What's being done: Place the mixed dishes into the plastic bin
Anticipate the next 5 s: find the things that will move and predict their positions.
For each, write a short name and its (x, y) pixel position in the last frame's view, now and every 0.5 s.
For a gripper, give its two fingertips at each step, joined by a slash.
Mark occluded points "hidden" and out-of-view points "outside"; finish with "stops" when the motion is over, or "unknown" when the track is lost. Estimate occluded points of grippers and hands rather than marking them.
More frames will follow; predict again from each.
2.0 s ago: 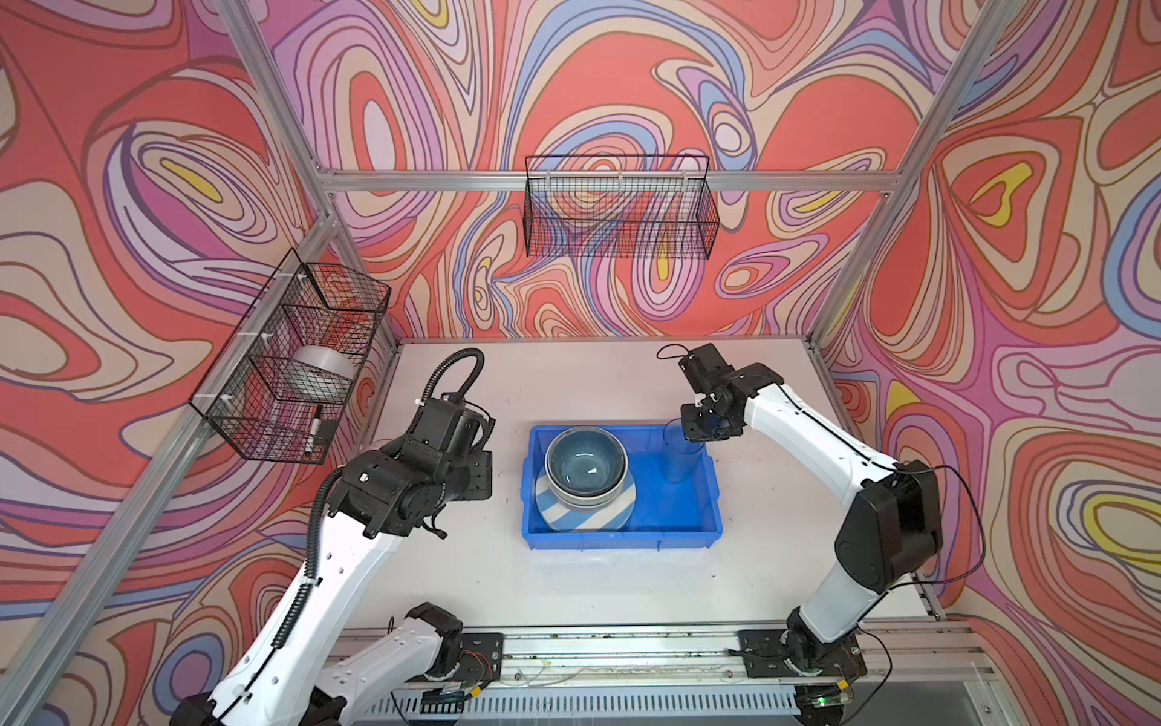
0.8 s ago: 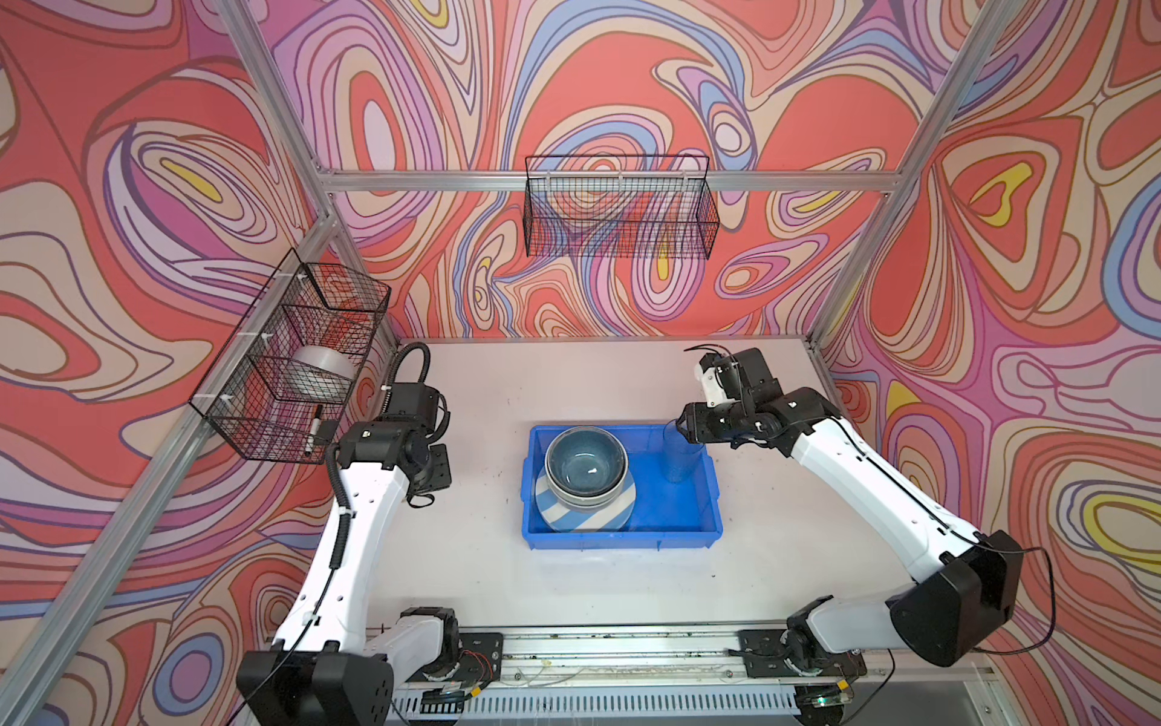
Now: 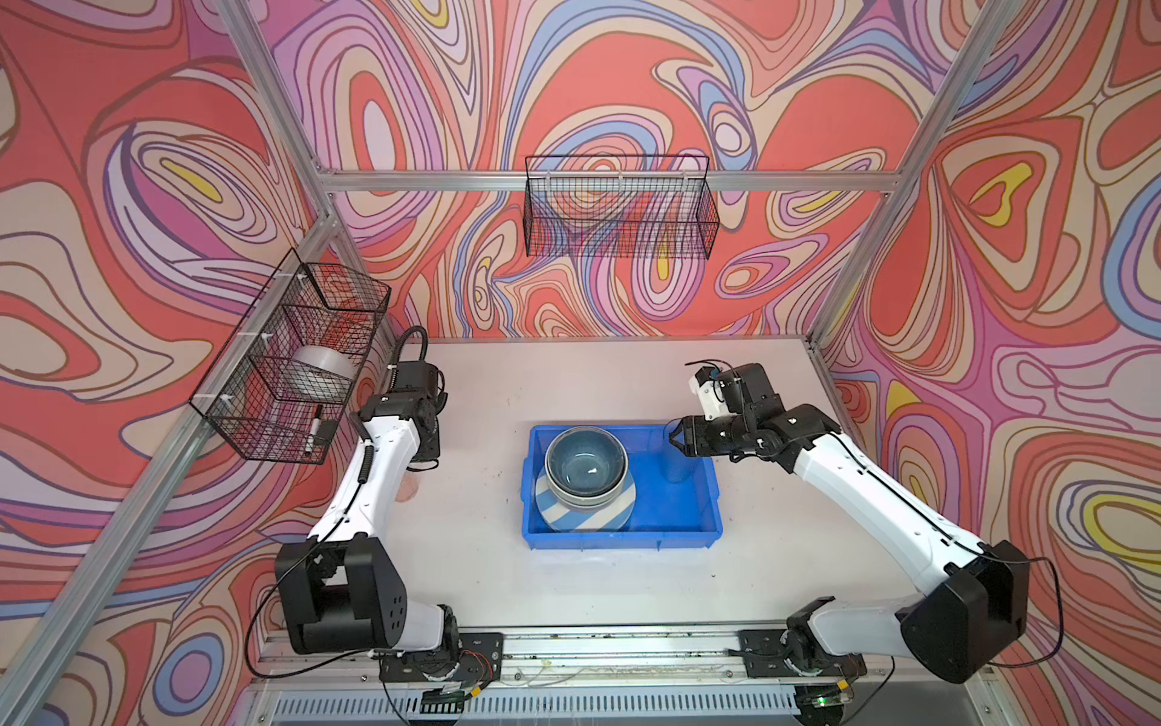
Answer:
translucent pink cup: (399, 476) (399, 476) (399, 476) (402, 473) (445, 468) (472, 487) (480, 487) stops
robot's left gripper: (390, 453)/(412, 452) (394, 454)/(411, 453) (402, 454)/(412, 454) (416, 453)/(418, 453) (457, 452)/(459, 451) (487, 474)/(489, 474) (492, 474)/(502, 473) (485, 468)/(502, 465) (440, 470)/(464, 463) (452, 490)/(468, 484) (463, 489)/(470, 487)

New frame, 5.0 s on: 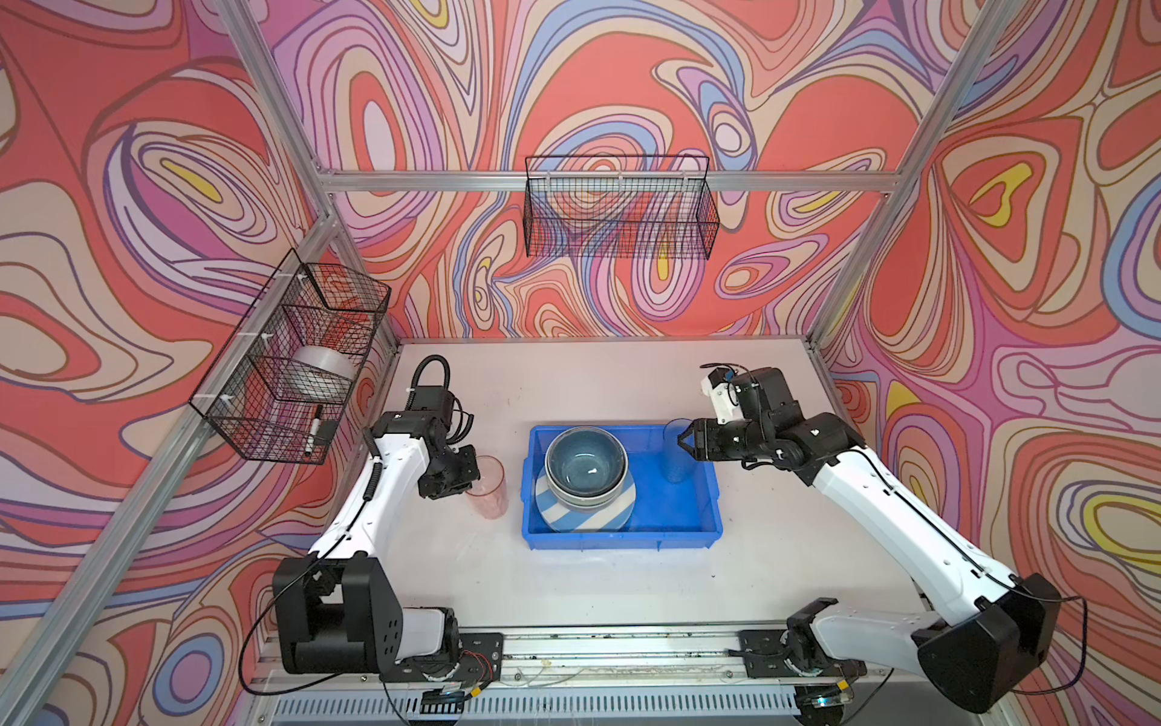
translucent pink cup: (484, 486) (490, 483) (477, 432) (516, 410) (556, 408) (579, 408) (584, 408) (586, 408) (584, 410) (584, 412) (595, 412)
robot's left gripper: (464, 489)/(470, 487) (465, 485)/(467, 484) (452, 437)/(454, 437) (490, 411)/(492, 411) (536, 405)/(538, 405) (560, 398)/(562, 398) (566, 398)/(568, 398) (568, 397)/(572, 398) (576, 400)/(583, 401) (580, 400)/(590, 402) (585, 413)/(601, 416)
robot's right gripper: (679, 440)/(700, 440) (678, 438)/(697, 438) (667, 432)/(685, 432) (628, 421)/(646, 418) (594, 402)/(613, 399) (589, 397)/(609, 397) (592, 397)/(611, 397) (600, 398)/(608, 398) (608, 403)/(614, 403) (613, 407)/(616, 407) (620, 408)/(623, 408)

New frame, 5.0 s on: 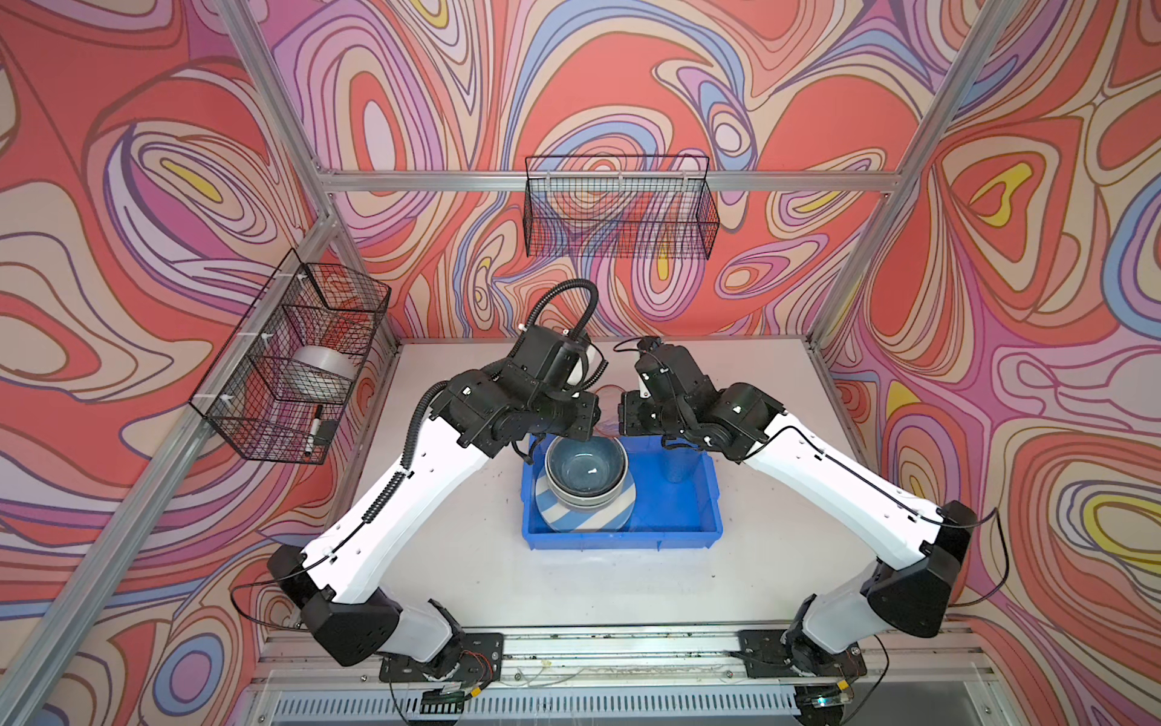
translucent pink cup: (595, 412) (620, 415) (658, 433) (691, 470) (693, 495) stops
robot's left gripper: (585, 413)/(601, 416) (574, 423)/(593, 428) (500, 433)/(531, 433) (481, 444)/(514, 445) (470, 448)/(506, 448) (469, 453)/(504, 453) (468, 453)/(504, 453) (466, 453)/(502, 453) (463, 455)/(500, 455) (449, 439)/(495, 439) (442, 437)/(487, 435)
robot's right gripper: (620, 408)/(623, 408) (641, 408)/(644, 408) (689, 428)/(692, 428) (715, 466)/(718, 466) (711, 491)/(713, 491) (713, 502)/(715, 501) (714, 503)/(716, 503) (713, 503)/(718, 503) (709, 503)/(725, 501) (710, 459)/(743, 457) (736, 410)/(788, 416)

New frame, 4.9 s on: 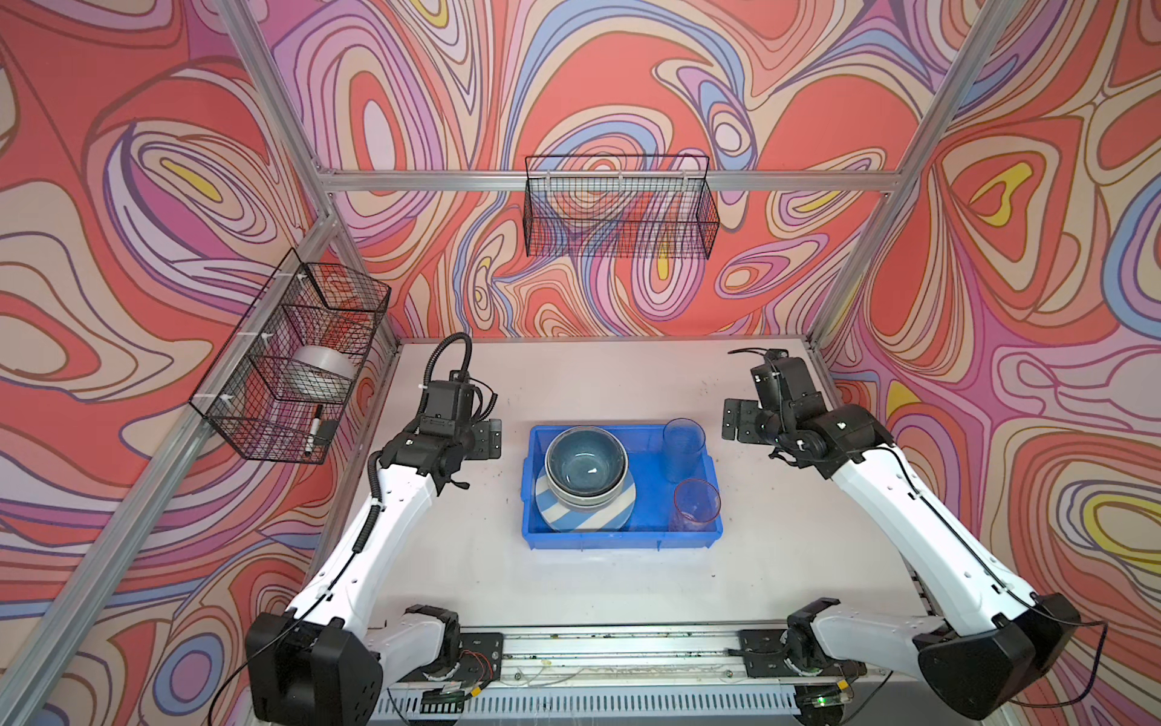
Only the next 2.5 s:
robot's right gripper: (730, 415)/(783, 419) (759, 418)/(806, 432) (764, 426)/(807, 443) (764, 420)/(806, 437) (755, 414)/(797, 427) (742, 415)/(783, 422)

